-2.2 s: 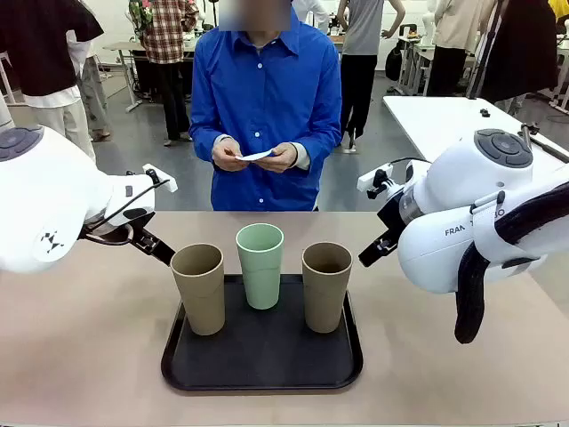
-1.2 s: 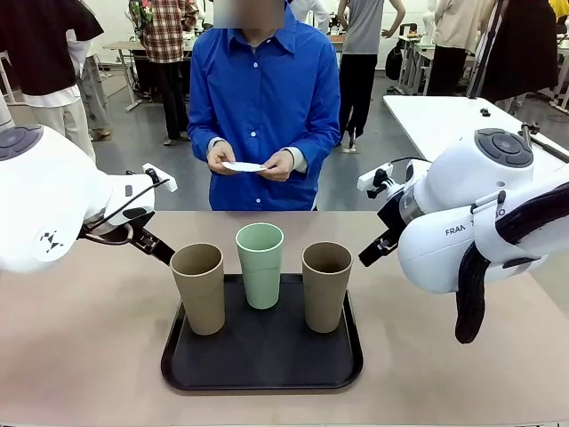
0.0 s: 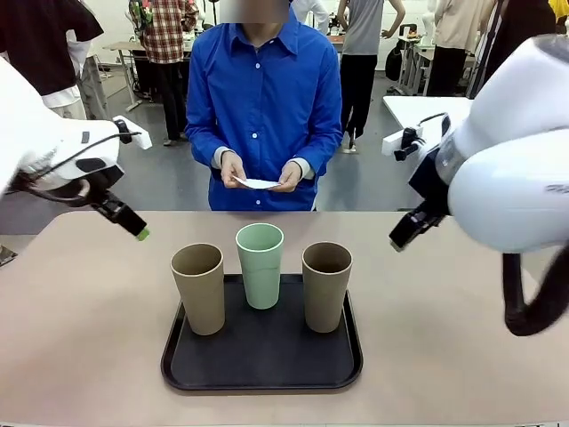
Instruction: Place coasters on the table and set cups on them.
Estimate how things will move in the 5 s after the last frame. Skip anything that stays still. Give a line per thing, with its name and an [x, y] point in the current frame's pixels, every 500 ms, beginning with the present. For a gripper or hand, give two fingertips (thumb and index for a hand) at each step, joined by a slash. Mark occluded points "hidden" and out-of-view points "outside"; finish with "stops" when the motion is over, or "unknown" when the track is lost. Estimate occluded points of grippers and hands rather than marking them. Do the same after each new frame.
white scalloped coaster: [257, 183] [257, 182] [258, 181] [259, 182] [261, 182] [254, 182] [242, 184] [143, 223] [111, 238] [102, 245] [92, 253]
stack of white coasters: [259, 184] [259, 183] [260, 181] [261, 182] [263, 182] [264, 183] [266, 185] [270, 184] [267, 184] [261, 184] [255, 184]
hand on the left: [244, 180]/[242, 186] [243, 178]/[241, 185] [243, 177]/[240, 184] [241, 179]/[241, 185] [241, 180]/[241, 186] [237, 180]/[240, 187] [230, 180]/[236, 188] [137, 215]/[128, 215] [152, 210]/[142, 213] [200, 194]/[194, 202] [248, 178]/[246, 191]
hand on the right: [281, 181]/[272, 189] [275, 179]/[272, 187] [269, 176]/[271, 185] [270, 178]/[273, 186] [272, 178]/[273, 186] [274, 179]/[272, 187] [276, 180]/[271, 189] [281, 179]/[275, 187] [278, 180]/[271, 188] [271, 181]/[266, 189] [265, 181]/[260, 189]
robot's left gripper: [146, 235]/[116, 213] [119, 256]/[90, 232] [129, 238]/[106, 225] [48, 181]/[58, 205] [12, 214]/[16, 248] [13, 205]/[16, 242] stops
robot's right gripper: [428, 222]/[394, 245] [449, 242]/[412, 266] [449, 241]/[414, 247] [499, 245]/[496, 209] [527, 271]/[533, 228] [538, 277]/[542, 234] stops

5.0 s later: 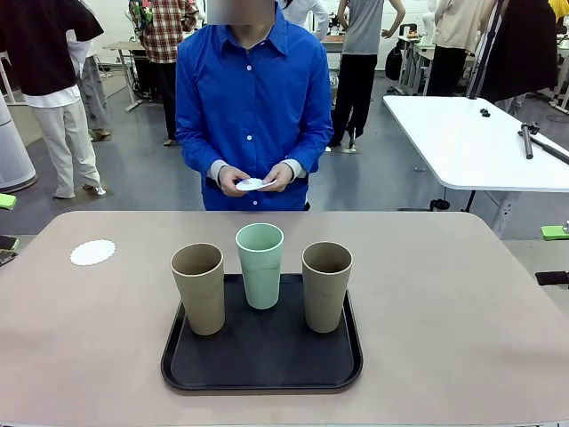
stack of white coasters: [255, 184] [255, 184] [255, 183] [257, 183] [261, 183] [266, 183] stops
hand on the left: [248, 178]/[246, 191] [247, 179]/[246, 190] [247, 179]/[246, 189] [247, 180]/[248, 189] [250, 180]/[252, 189] [253, 180]/[256, 189] stops
hand on the right: [265, 181]/[260, 189] [265, 181]/[262, 189] [266, 180]/[263, 189] [268, 180]/[266, 189] [272, 181]/[271, 189] [277, 181]/[275, 189] [281, 181]/[278, 189] stops
robot's left gripper: [14, 207]/[17, 245] [19, 204]/[21, 238] [100, 209]/[92, 209] [123, 261]/[121, 236] [117, 266]/[113, 239] [120, 263]/[120, 237] [133, 252]/[148, 229] [138, 276]/[163, 253] [146, 280]/[165, 254] [150, 282]/[168, 257] [153, 285]/[172, 260]

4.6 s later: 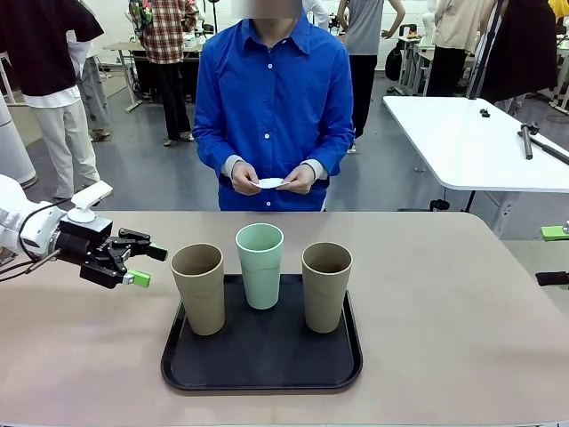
tan plastic cup: [201, 288] [201, 288] [201, 288] [201, 288] [201, 288] [201, 288] [203, 288] [204, 290] [207, 292] [191, 266] [169, 222]
robot's left gripper: [150, 282]/[168, 257] [155, 290]/[174, 264] [158, 300]/[179, 272] [167, 305]/[187, 278] [176, 303]/[195, 277] [180, 307]/[200, 281] [187, 309]/[207, 283] [199, 318]/[220, 292] [213, 317]/[226, 301] [205, 315]/[225, 289] [167, 245]/[187, 221]

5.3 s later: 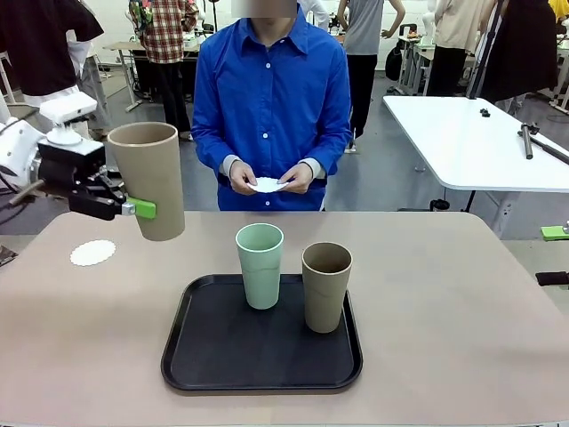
tan plastic cup: [150, 179] [148, 173] [116, 167] [62, 156] [40, 154] [40, 157] [44, 166] [57, 187] [68, 204] [76, 216] [79, 219]
robot's left gripper: [157, 211]/[178, 189] [156, 207]/[177, 185] [124, 196]/[138, 177] [73, 180]/[79, 166] [52, 177]/[55, 164] [53, 178]/[56, 165] [60, 188]/[64, 175] [67, 208]/[76, 194] [79, 224]/[87, 207] [88, 236]/[94, 220] [91, 238]/[97, 222]

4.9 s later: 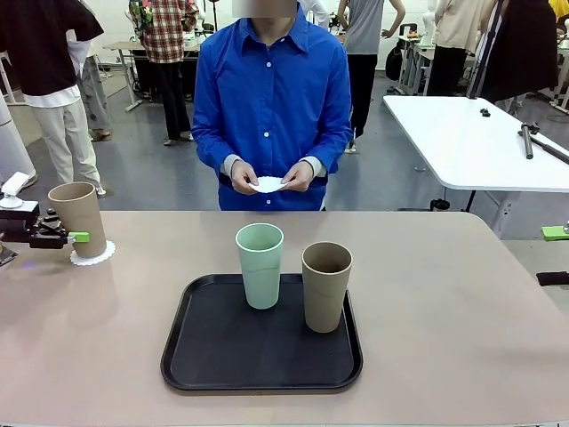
robot's left gripper: [90, 238]/[96, 222] [90, 239]/[97, 223] [89, 239]/[96, 223] [90, 241]/[97, 225] [86, 243]/[95, 225] [84, 245]/[94, 226] [80, 247]/[92, 228] [78, 245]/[89, 226] [70, 247]/[83, 228] [44, 238]/[53, 218] [16, 213]/[15, 192]

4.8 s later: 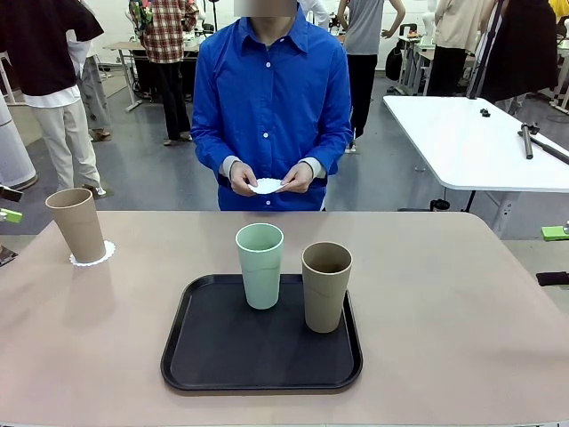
robot's left gripper: [22, 218]/[24, 198] [5, 206]/[0, 185] outside outside outside outside outside outside outside outside outside

